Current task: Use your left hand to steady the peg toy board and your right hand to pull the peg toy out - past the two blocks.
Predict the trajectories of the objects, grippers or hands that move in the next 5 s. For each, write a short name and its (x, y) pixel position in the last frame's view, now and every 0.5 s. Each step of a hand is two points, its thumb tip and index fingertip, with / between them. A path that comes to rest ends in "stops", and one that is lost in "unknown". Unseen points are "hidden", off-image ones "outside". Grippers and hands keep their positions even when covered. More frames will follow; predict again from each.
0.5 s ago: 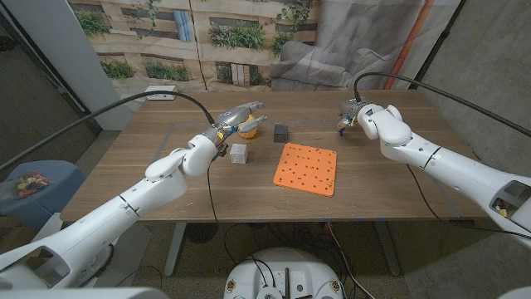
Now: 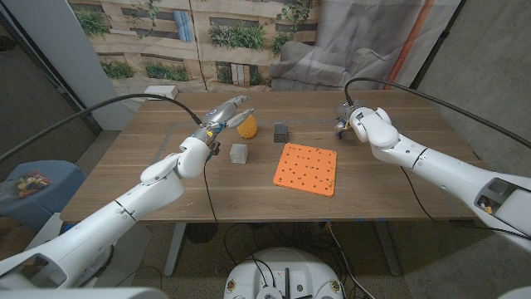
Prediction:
left robot hand: (253, 109)/(246, 97) (248, 107)/(241, 96) (242, 105)/(235, 95) (238, 104)/(230, 94) (235, 103)/(228, 95) (231, 102)/(224, 95) (225, 101)/(220, 95) (219, 103)/(217, 96) (213, 105)/(215, 97) (212, 107)/(214, 99) (210, 109)/(213, 100)
right robot hand: (336, 133)/(340, 131) (333, 135)/(336, 130) (329, 137)/(331, 129) (326, 137)/(328, 127) (323, 134)/(328, 122) (321, 128)/(328, 115) (324, 122)/(329, 111) (327, 115)/(333, 105) (329, 107)/(339, 98) (338, 107)/(348, 96) (347, 108)/(358, 94)

